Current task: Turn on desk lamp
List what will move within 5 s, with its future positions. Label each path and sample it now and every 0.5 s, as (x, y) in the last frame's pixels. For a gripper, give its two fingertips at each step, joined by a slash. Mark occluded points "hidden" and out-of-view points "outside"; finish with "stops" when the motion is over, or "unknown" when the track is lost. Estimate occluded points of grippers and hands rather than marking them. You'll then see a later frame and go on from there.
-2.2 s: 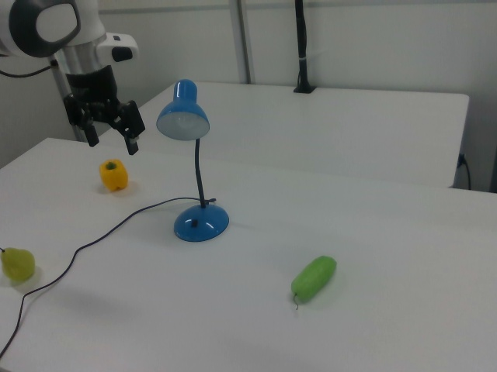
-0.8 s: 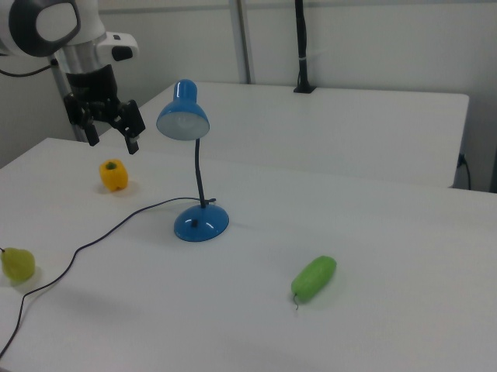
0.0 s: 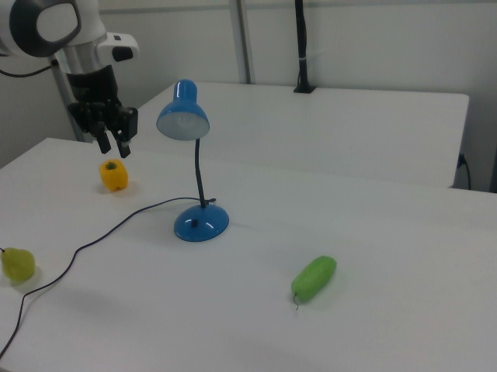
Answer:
gripper: (127, 155)/(109, 152) (122, 155)/(115, 154) (118, 156)/(118, 156) (117, 159)/(117, 159) (121, 178)/(120, 178) (141, 194)/(141, 194) (158, 203)/(158, 203) (179, 209)/(178, 209) (191, 213)/(190, 213) (197, 219)/(196, 219) (198, 220)/(198, 220)

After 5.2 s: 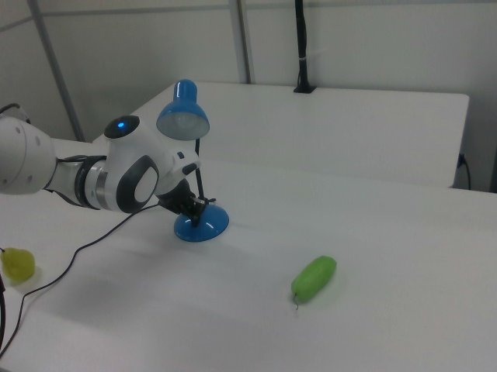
gripper: (198, 221)/(198, 221) (198, 221)/(198, 221) (199, 221)/(198, 221) (199, 221)/(198, 221) (199, 212)/(199, 212) (189, 217)/(189, 217) (161, 221)/(157, 221) (142, 195)/(108, 190) (115, 167)/(81, 158) (125, 153)/(93, 142) (145, 147)/(111, 138)

